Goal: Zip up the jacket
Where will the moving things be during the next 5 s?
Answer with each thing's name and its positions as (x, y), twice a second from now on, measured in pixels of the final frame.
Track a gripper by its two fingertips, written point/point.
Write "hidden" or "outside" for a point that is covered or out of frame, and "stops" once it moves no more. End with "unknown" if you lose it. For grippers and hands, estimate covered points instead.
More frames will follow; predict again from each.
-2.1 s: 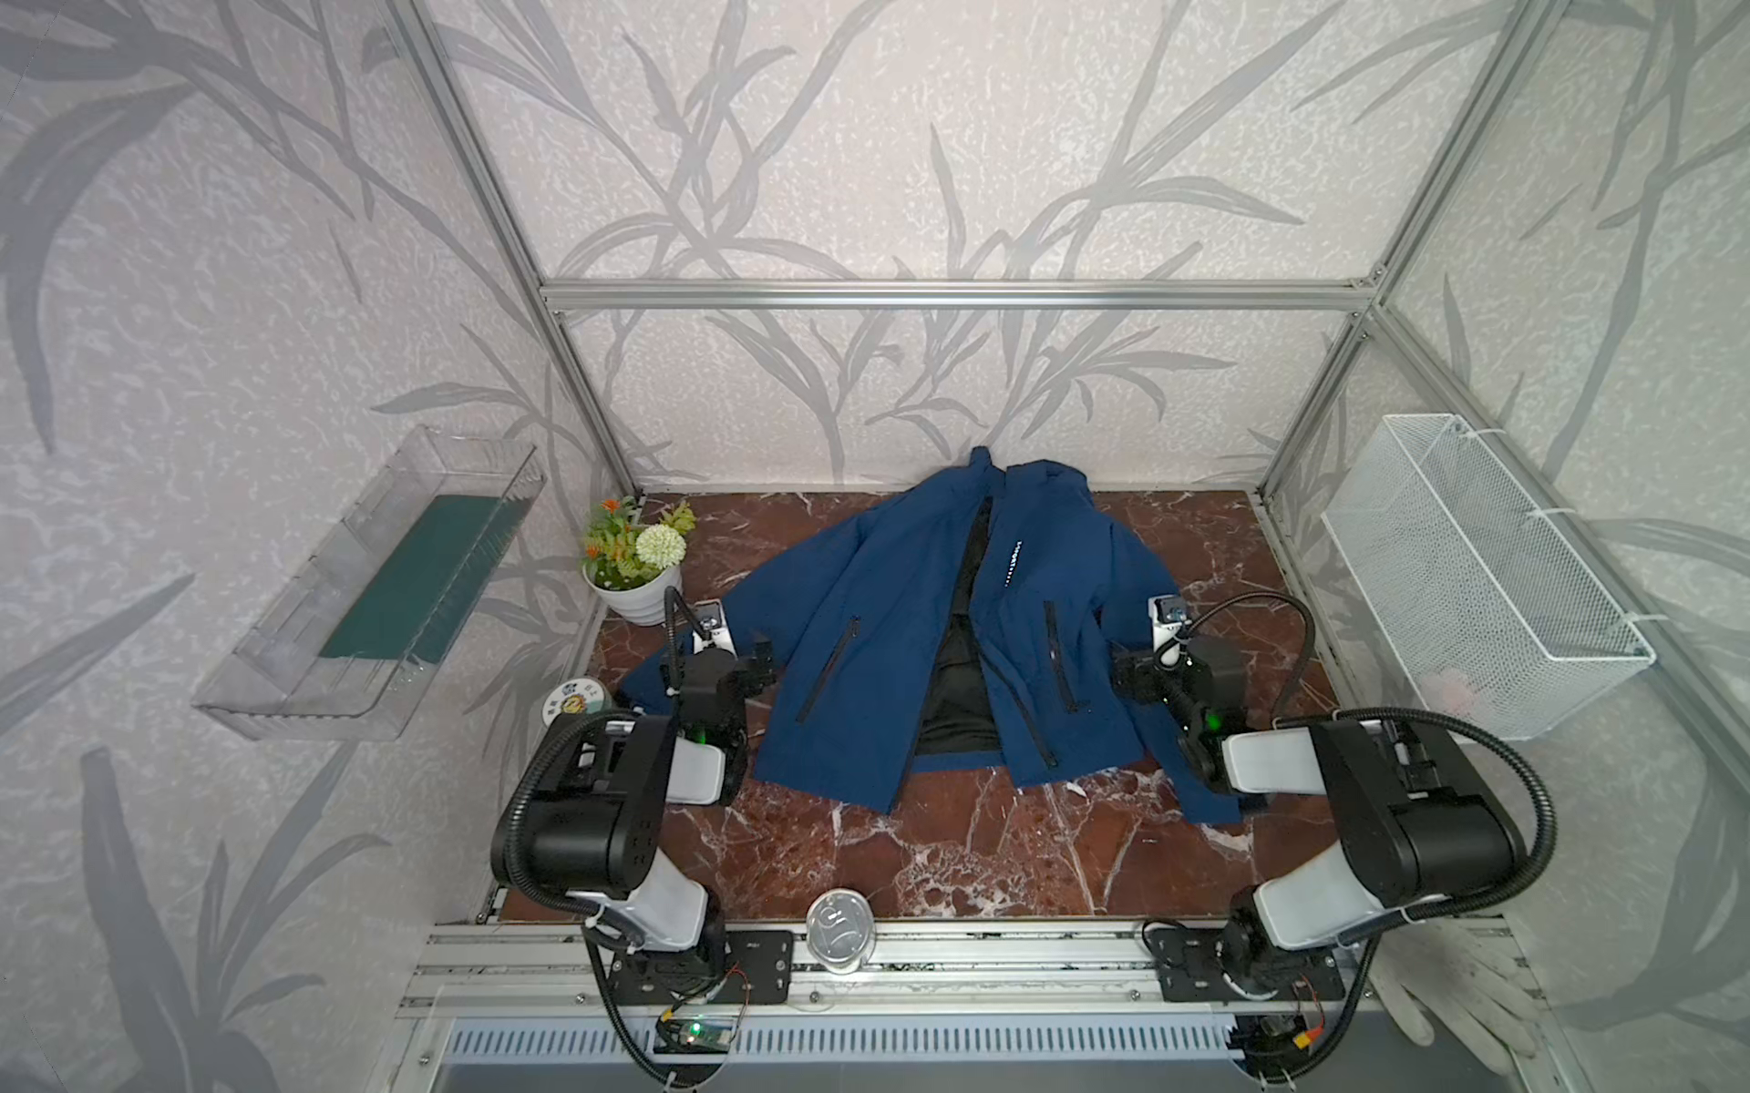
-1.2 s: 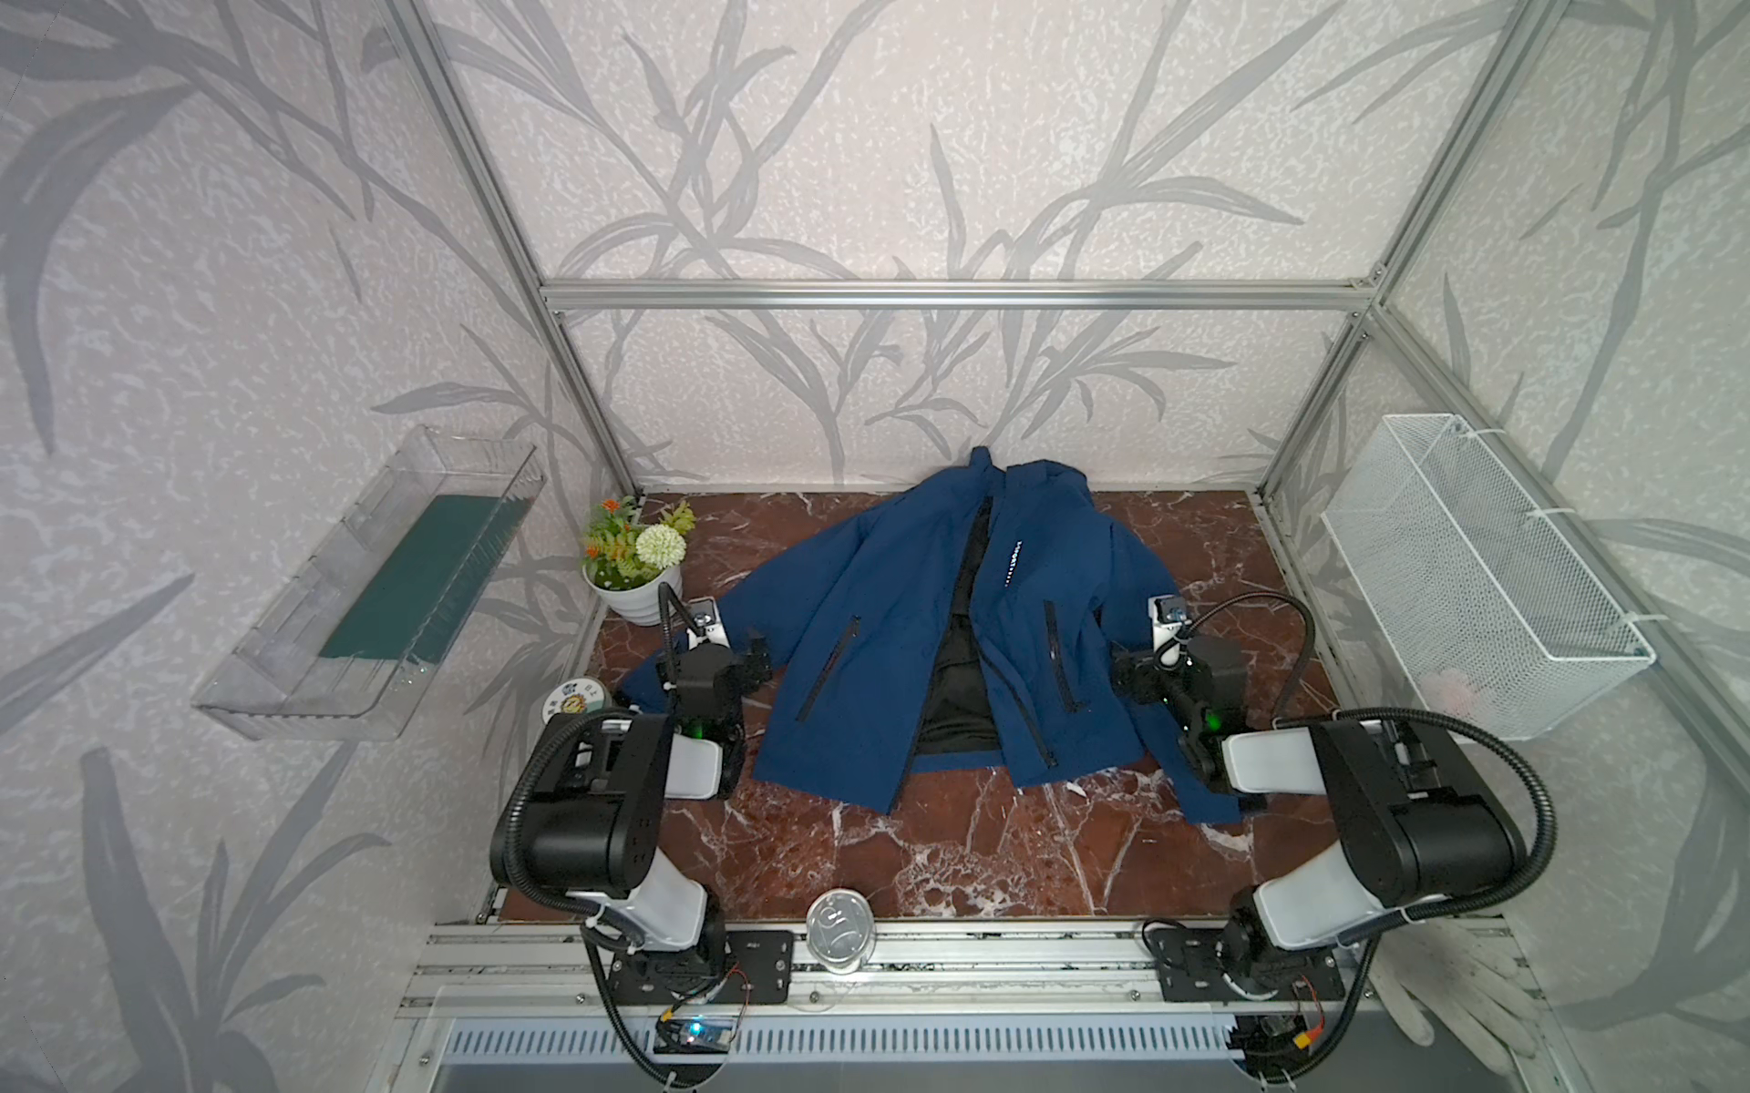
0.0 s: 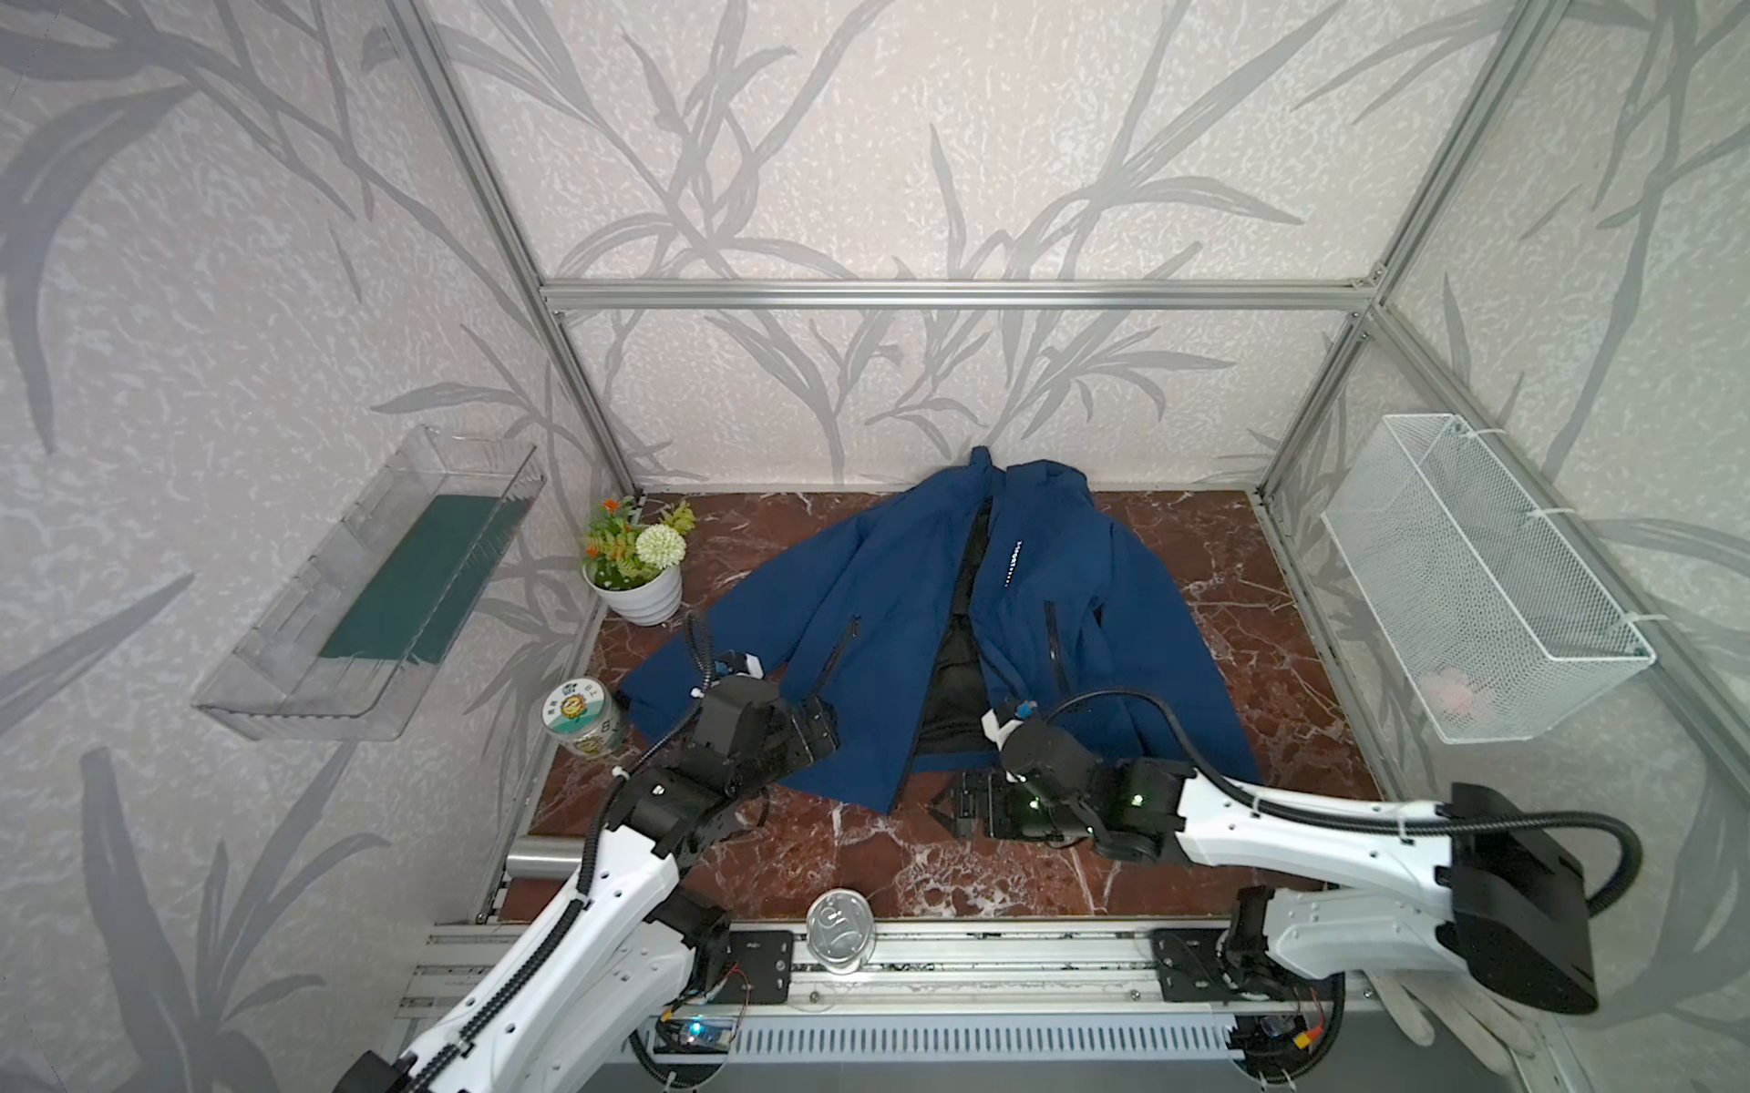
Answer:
left gripper: (809, 702)/(834, 746) (811, 728)/(831, 765) (815, 738)/(833, 772) (825, 743)/(843, 773) (838, 748)/(856, 774) (844, 751)/(859, 774) (835, 752)/(849, 771) stops
right gripper: (935, 817)/(943, 781) (871, 813)/(888, 778) (856, 798)/(880, 768) (869, 792)/(889, 767) (877, 789)/(892, 767) (879, 784)/(892, 765) (885, 783)/(896, 764) (880, 773)/(890, 759) stops

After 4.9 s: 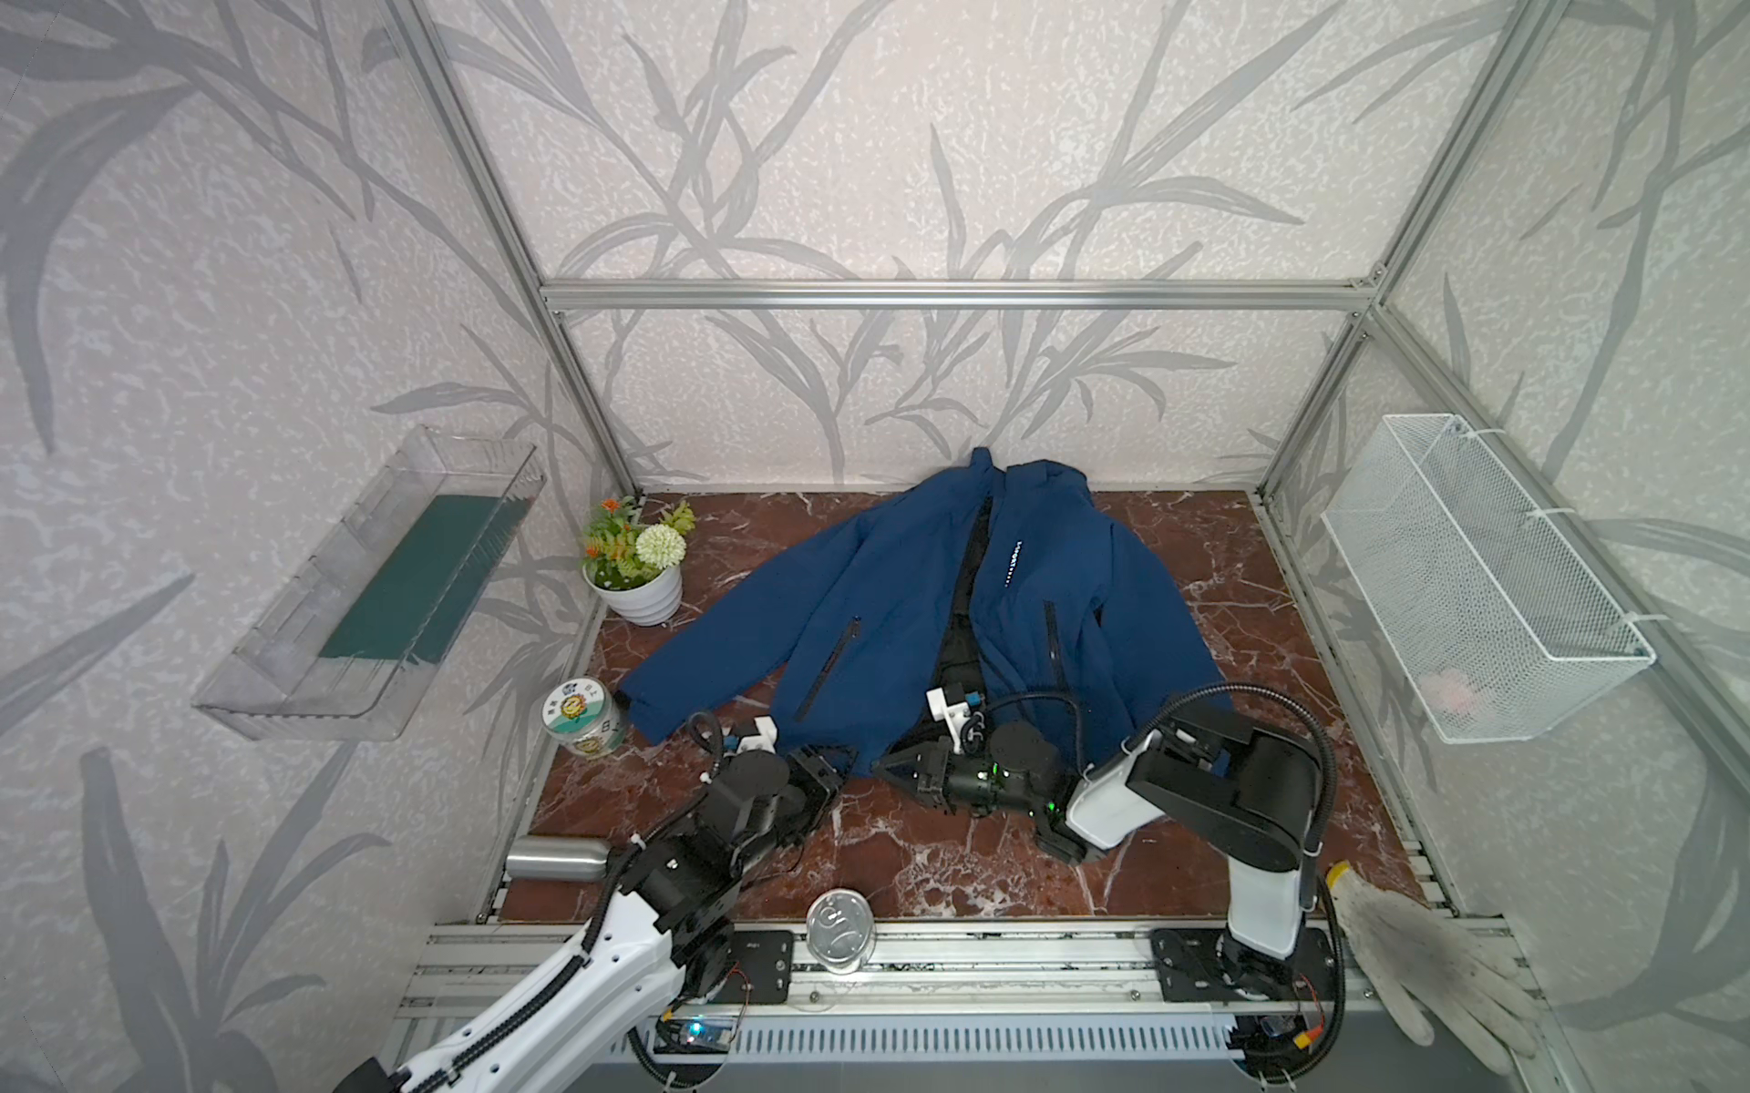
right gripper: (883, 765)/(889, 757) (870, 757)/(875, 749) (864, 757)/(870, 749) (859, 757)/(865, 749) (863, 754)/(868, 746) (872, 757)/(878, 749) (861, 754)/(867, 746) (853, 757)/(861, 741) (909, 759)/(907, 734) (993, 726)/(989, 694) (1045, 757)/(1053, 721)

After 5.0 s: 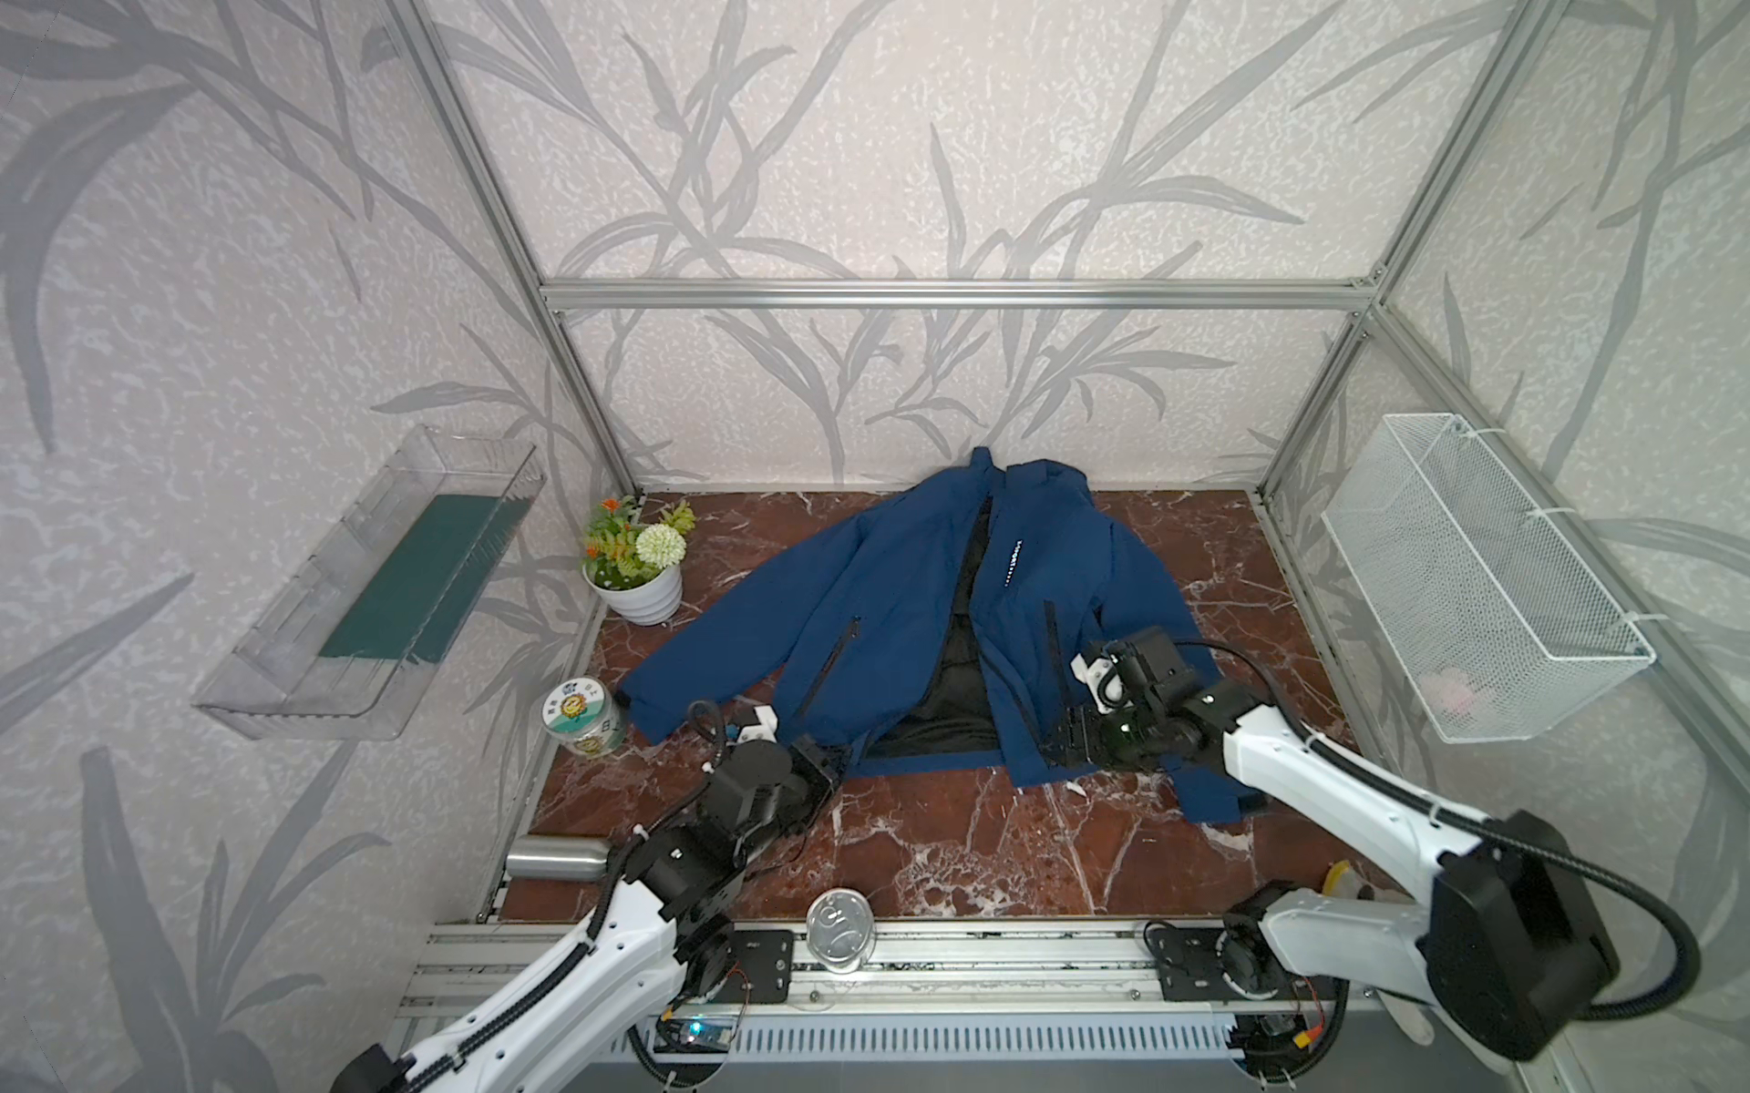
left gripper: (834, 751)/(839, 757) (822, 748)/(828, 754) (814, 744)/(820, 749) (806, 739)/(812, 744) (802, 738)/(807, 743) (802, 738)/(807, 743) (804, 738)/(809, 743) (804, 738)/(809, 743) (809, 733)/(814, 738) (843, 685)/(849, 690) (873, 596)/(878, 602)
right gripper: (1045, 757)/(1053, 721) (1013, 762)/(1022, 729) (990, 777)/(996, 742) (966, 791)/(970, 756) (955, 797)/(958, 764) (966, 800)/(963, 771) (970, 797)/(965, 776) (966, 789)/(961, 776) (975, 784)/(970, 776) (966, 751)/(966, 743) (970, 708)/(970, 700)

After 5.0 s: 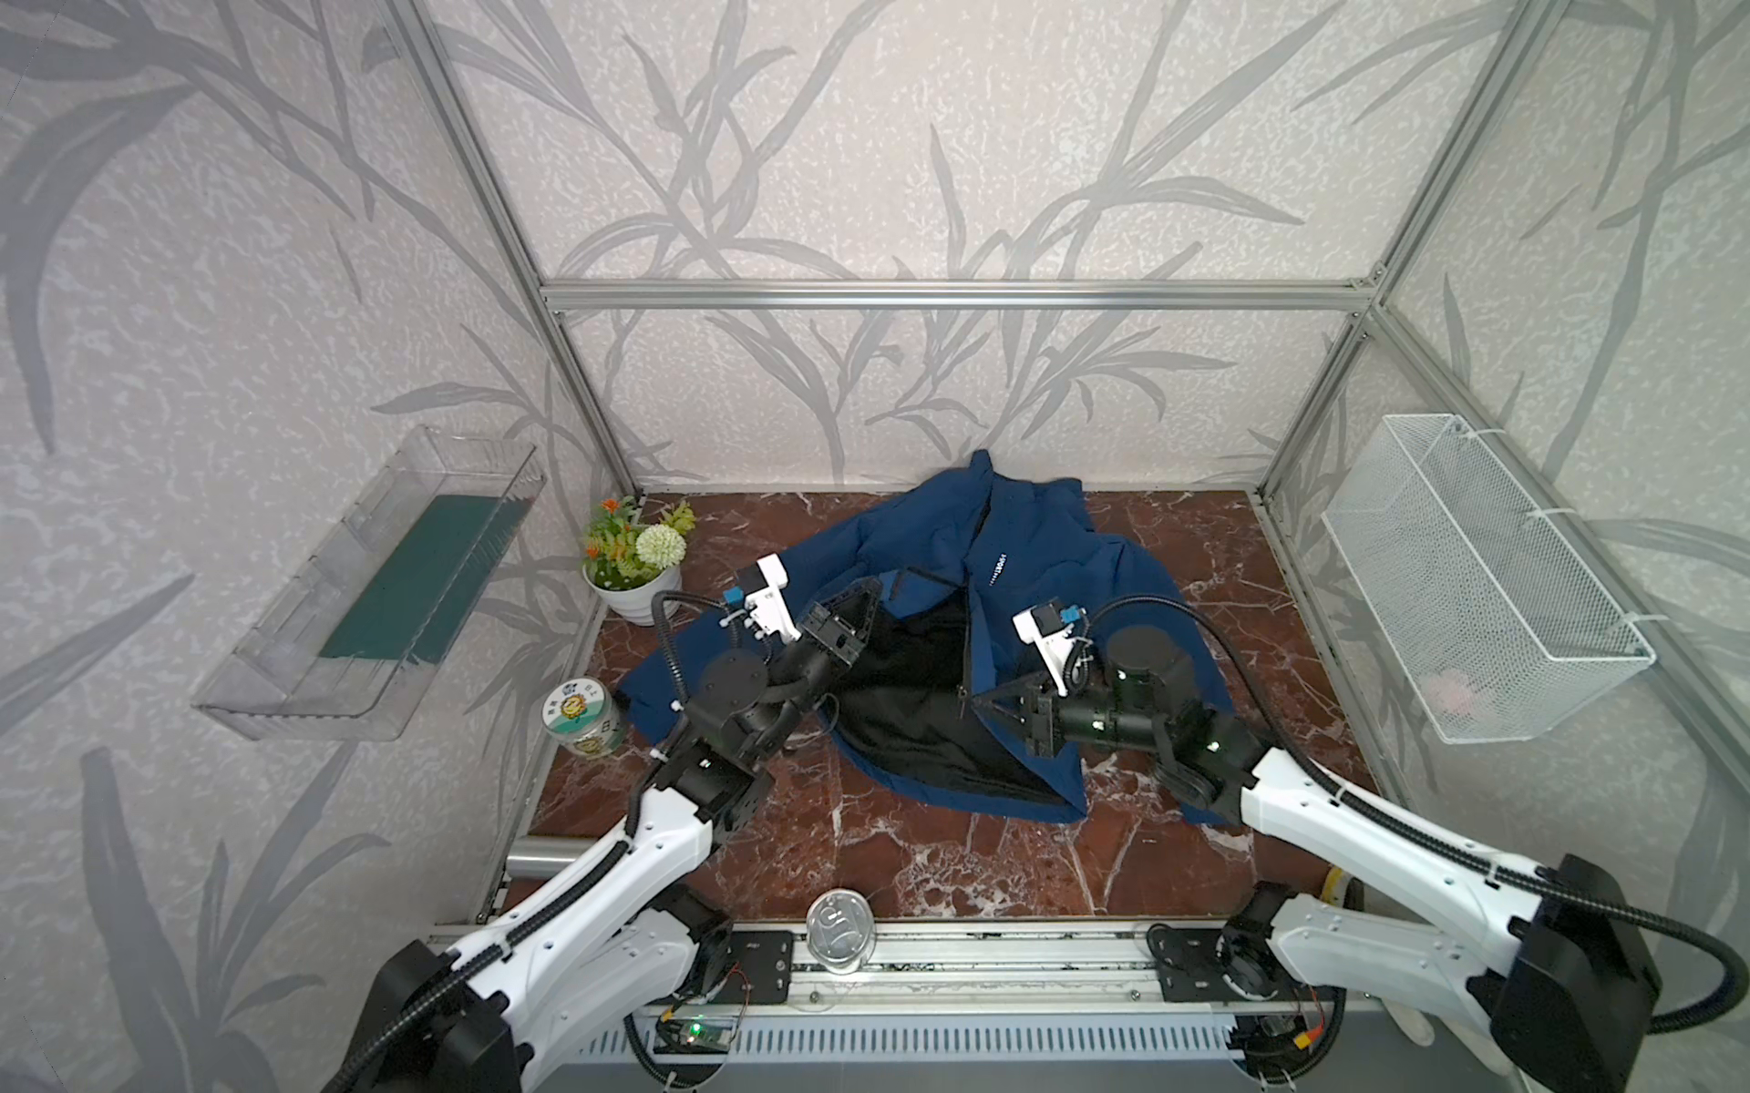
blue jacket: (954, 639) (960, 648) (979, 672) stops
left gripper: (875, 590)/(880, 596) (922, 536)/(927, 541) (974, 508)/(979, 514) (980, 503)/(986, 508) (989, 503)/(995, 508) (995, 506)/(1001, 511) (998, 506)/(1003, 511) (998, 506)/(1003, 511) stops
right gripper: (971, 705)/(971, 697) (998, 645)/(1001, 637) (1020, 587)/(1023, 582) (1035, 560)/(1037, 554) (1021, 555)/(1024, 550) (1023, 552)/(1025, 546) (1023, 552)/(1025, 546) (1025, 544)/(1028, 539) stops

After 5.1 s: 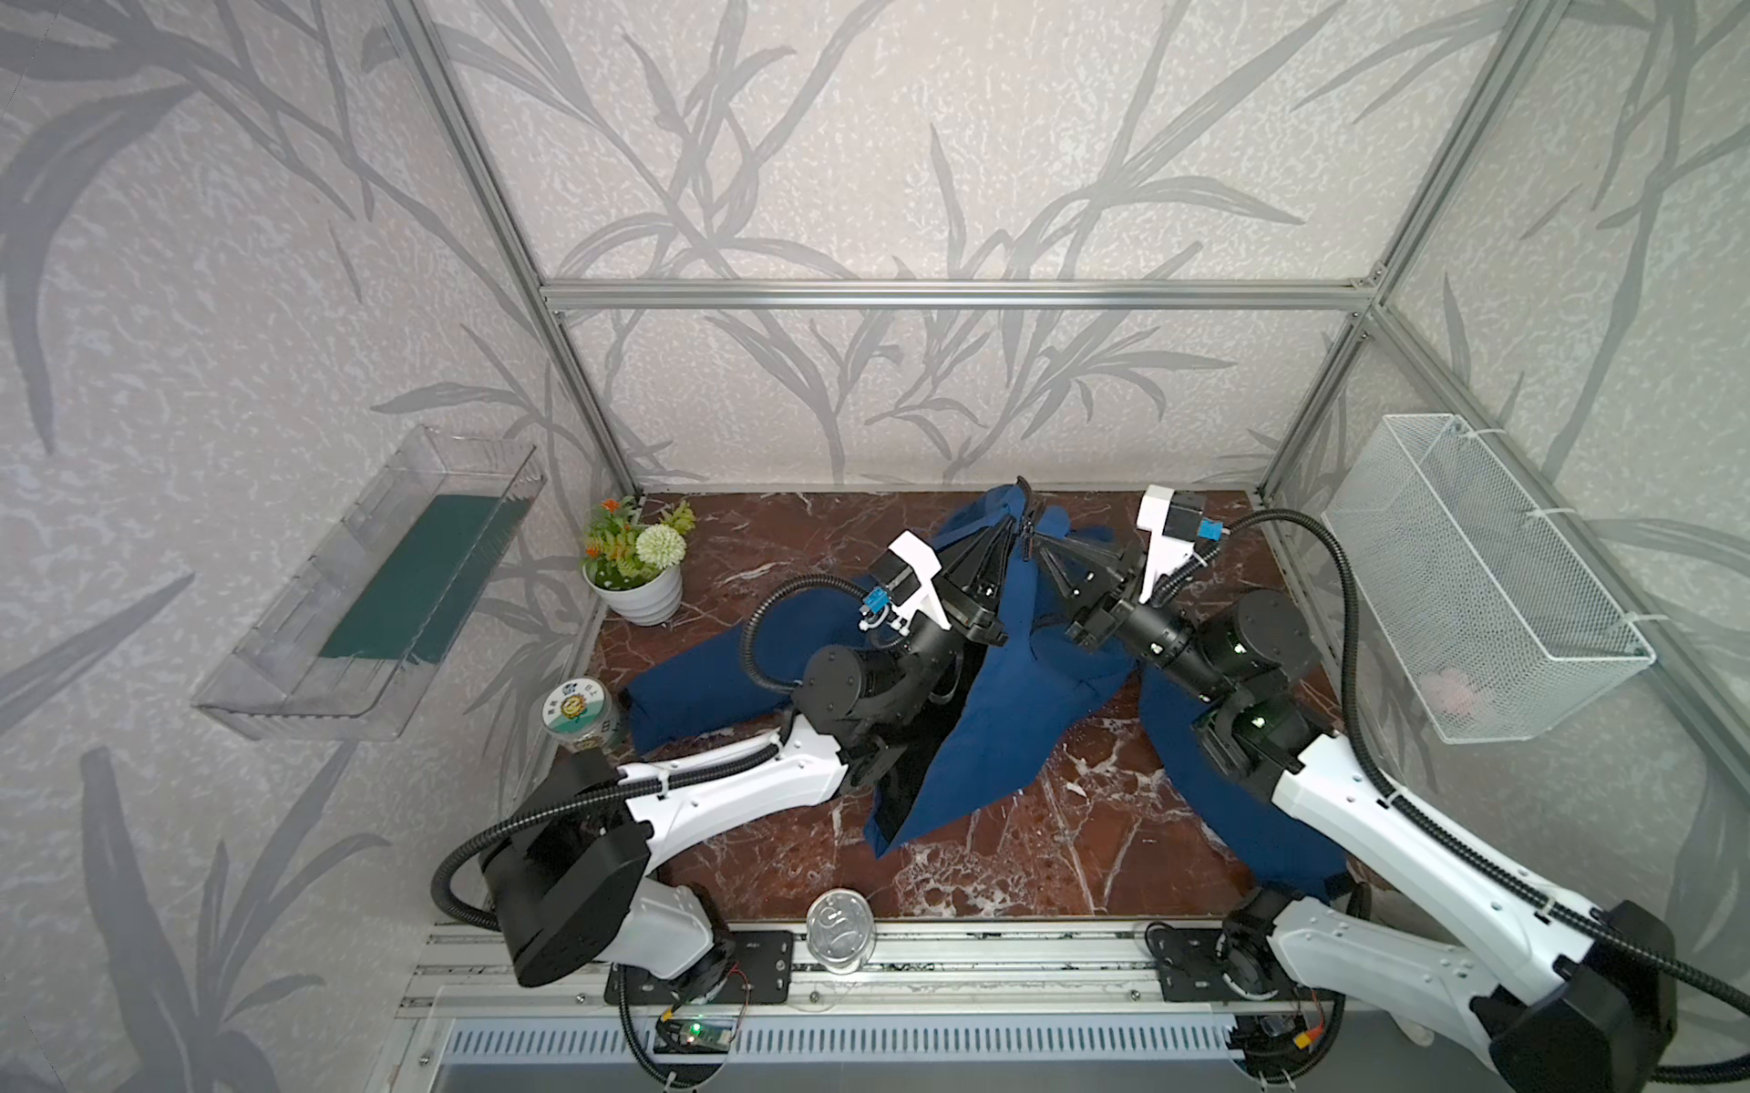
blue jacket: (993, 675) (993, 678) (993, 678) (993, 678) (993, 678) (993, 679) (993, 683) (1000, 670) (1017, 629) (1013, 608) (987, 634)
left gripper: (1009, 516)/(1014, 522) (1012, 523)/(1017, 529) (1012, 527)/(1017, 533) (1012, 531)/(1017, 537) (1011, 534)/(1016, 539) (1011, 538)/(1016, 543) (1014, 545)/(1020, 550) (1014, 512)/(1020, 518) (1024, 425)/(1029, 430) (1039, 457)/(1045, 463) (1048, 619)/(1053, 624)
right gripper: (1028, 538)/(1031, 533) (1031, 543)/(1034, 538) (1034, 541)/(1036, 536) (1035, 540)/(1037, 534) (1036, 537)/(1039, 532) (1037, 540)/(1040, 534) (1038, 549)/(1041, 543) (1036, 516)/(1039, 510) (1045, 437)/(1047, 431) (1060, 473)/(1064, 466) (1073, 637)/(1078, 629)

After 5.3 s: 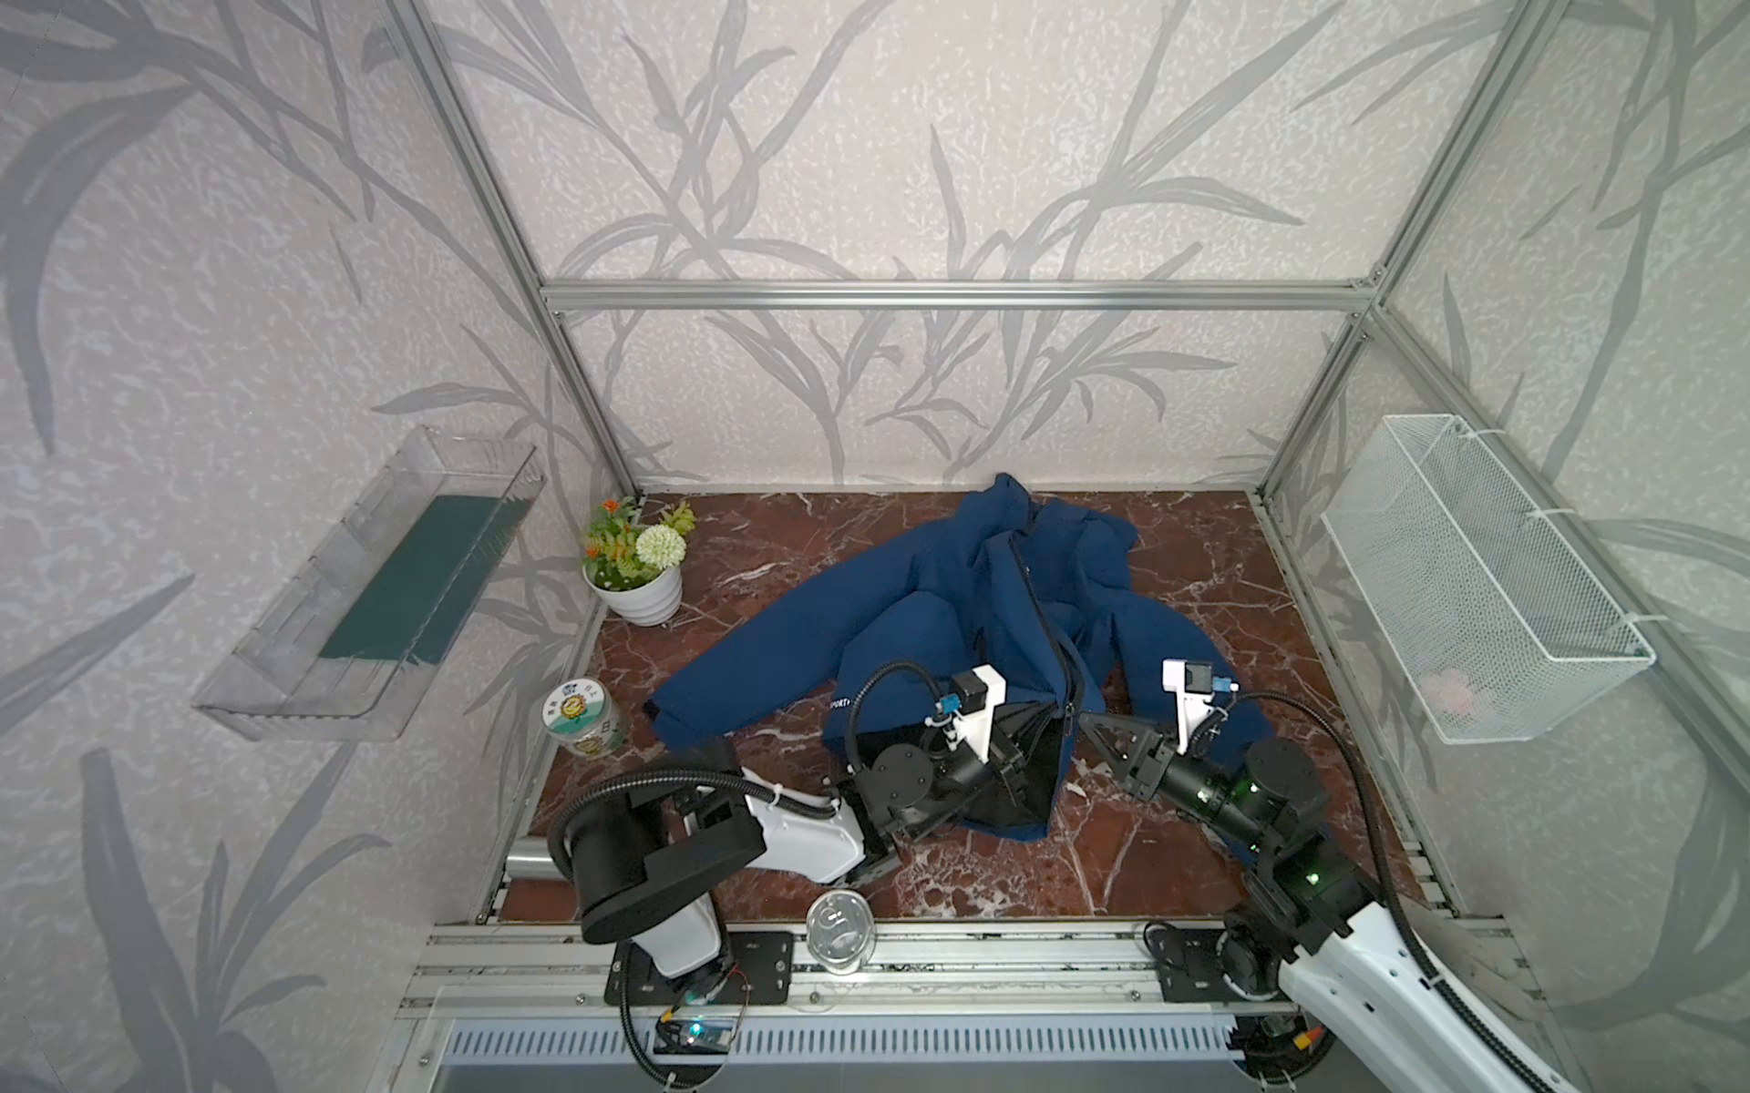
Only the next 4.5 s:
right gripper: (1080, 724)/(1086, 716) (1099, 724)/(1109, 709) (1091, 730)/(1099, 714) (1066, 733)/(1072, 717) (1043, 730)/(1048, 716) stops

